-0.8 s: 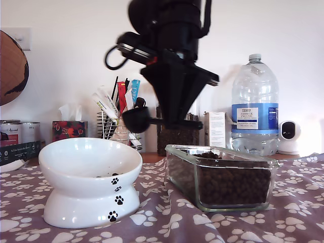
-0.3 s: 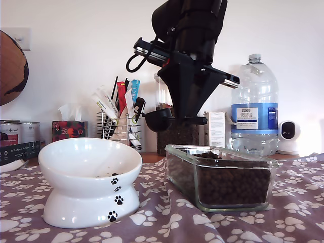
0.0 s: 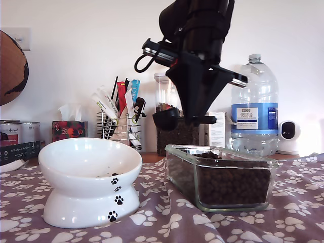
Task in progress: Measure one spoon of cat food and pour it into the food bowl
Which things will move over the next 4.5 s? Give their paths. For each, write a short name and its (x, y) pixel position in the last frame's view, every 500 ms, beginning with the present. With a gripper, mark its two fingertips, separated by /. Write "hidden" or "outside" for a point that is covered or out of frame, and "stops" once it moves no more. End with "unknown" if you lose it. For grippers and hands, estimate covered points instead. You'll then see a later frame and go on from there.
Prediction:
black measuring scoop: (179, 119) (226, 100) (235, 126) (234, 137) (232, 147) (231, 158) stops
right gripper: (189, 126)/(196, 125) (236, 106)/(244, 106) (248, 132)/(256, 133) (241, 121)/(248, 121) (235, 110)/(241, 110) (228, 99)/(233, 99) (264, 49)/(265, 47) (292, 9)/(291, 6) outside outside
left gripper: outside outside outside outside outside outside outside outside (22, 22)/(25, 16) (14, 46)/(18, 40)

